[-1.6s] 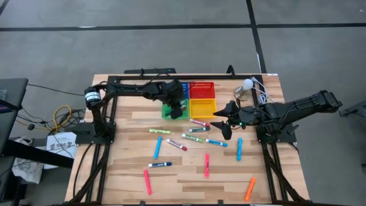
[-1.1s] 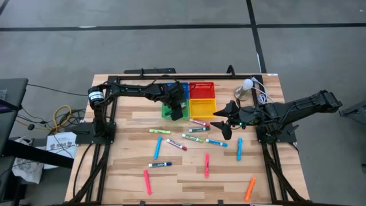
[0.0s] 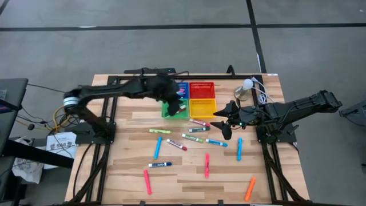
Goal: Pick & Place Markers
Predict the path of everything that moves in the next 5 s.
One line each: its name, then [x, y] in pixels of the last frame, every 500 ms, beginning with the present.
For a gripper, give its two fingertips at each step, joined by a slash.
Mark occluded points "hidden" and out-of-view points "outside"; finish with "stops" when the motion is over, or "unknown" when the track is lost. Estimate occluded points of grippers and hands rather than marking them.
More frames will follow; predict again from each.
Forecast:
robot's left gripper: [181, 99]/[183, 103] [163, 113]/[164, 117] [157, 135]/[158, 138] [157, 134]/[157, 138] [154, 146]/[156, 149] [151, 158]/[152, 162] [155, 160]/[155, 165] [153, 156]/[154, 159] [157, 148]/[160, 150] stops

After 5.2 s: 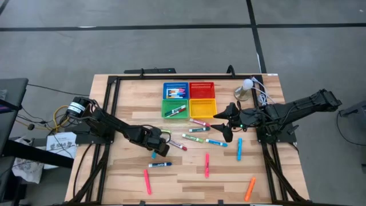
blue highlighter: [157, 148] [160, 140] [164, 132] [170, 118] [175, 109] [176, 109] [176, 109] [176, 109] [179, 107] [193, 89] [200, 82]
robot's left gripper: [156, 146]/[159, 148] [156, 146]/[158, 147] [162, 137]/[163, 139] [174, 111]/[175, 112] [177, 108]/[178, 109] [178, 108]/[179, 109] [178, 107]/[179, 108] [178, 107]/[179, 109] [169, 102]/[171, 109] [160, 105]/[162, 112] [158, 106]/[162, 113]
robot's right gripper: [211, 126]/[213, 117] [211, 126]/[213, 118] [209, 126]/[210, 118] [195, 123]/[197, 116] [181, 119]/[182, 113] [173, 117]/[173, 111] [172, 117]/[172, 115] [172, 116]/[173, 114] [174, 115]/[174, 114] [195, 93]/[196, 91] [203, 86]/[203, 84]

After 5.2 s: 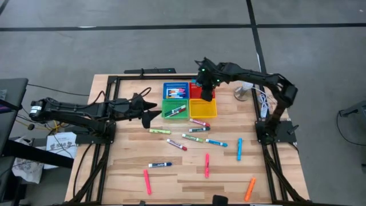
robot's left gripper: [158, 105]/[162, 111] [158, 103]/[162, 110] [158, 102]/[162, 108] [158, 102]/[162, 108] [158, 102]/[162, 108] [158, 102]/[162, 108] [160, 109]/[163, 115] [163, 119]/[164, 127] [160, 129]/[161, 138] [157, 129]/[158, 137] [157, 130]/[158, 134]
robot's right gripper: [202, 89]/[203, 87] [206, 90]/[206, 88] [206, 91]/[206, 89] [206, 92]/[206, 90] [205, 92]/[205, 89] [204, 91]/[204, 88] [197, 90]/[197, 87] [205, 104]/[205, 101] [209, 114]/[208, 111] [209, 118]/[208, 115] [209, 121]/[208, 118]

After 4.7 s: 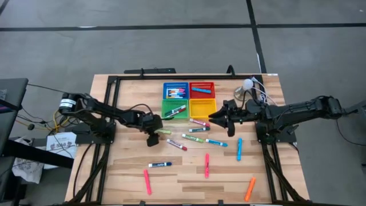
yellow-green highlighter: [160, 131] [159, 131] [162, 125] [166, 116] [169, 110] [169, 109] [170, 108] [175, 103] [193, 88] [207, 78] [205, 83]
robot's left gripper: [157, 129]/[158, 136] [157, 132]/[157, 134] [159, 126]/[160, 128] [167, 114]/[168, 116] [169, 112]/[170, 113] [169, 111]/[170, 113] [170, 112]/[171, 113] [170, 110]/[171, 115] [165, 101]/[166, 110] [163, 98]/[166, 106] [163, 99]/[165, 107]
robot's right gripper: [209, 120]/[208, 117] [209, 121]/[208, 118] [208, 119]/[208, 117] [193, 118]/[192, 112] [173, 110]/[173, 104] [166, 110]/[166, 104] [166, 107]/[166, 106] [168, 102]/[168, 101] [192, 85]/[192, 84] [203, 80]/[204, 78] [197, 88]/[197, 86]

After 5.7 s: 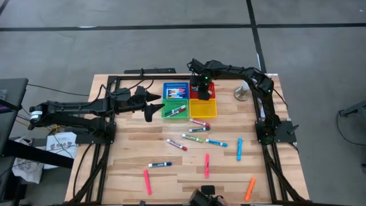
robot's right gripper: [200, 92]/[200, 91] [200, 93]/[200, 90] [197, 88]/[198, 84] [211, 101]/[210, 97] [226, 137]/[226, 133] [246, 174]/[243, 169] [261, 187]/[256, 183] [256, 188]/[252, 185] [256, 189]/[251, 186] [255, 189]/[250, 186] [252, 187]/[250, 185]

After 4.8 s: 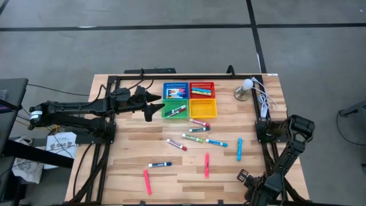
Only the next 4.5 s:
orange highlighter: hidden [247, 187] [228, 167] [214, 125] [202, 90] [202, 85] [202, 84] [202, 86] stops
robot's right gripper: [254, 188]/[250, 185] [249, 185]/[248, 184] [233, 171]/[232, 169] [206, 131]/[206, 128] [202, 88]/[203, 86] [203, 81]/[204, 80] [204, 90]/[204, 88] [204, 93]/[204, 91] [204, 93]/[204, 90] [203, 89]/[203, 83]

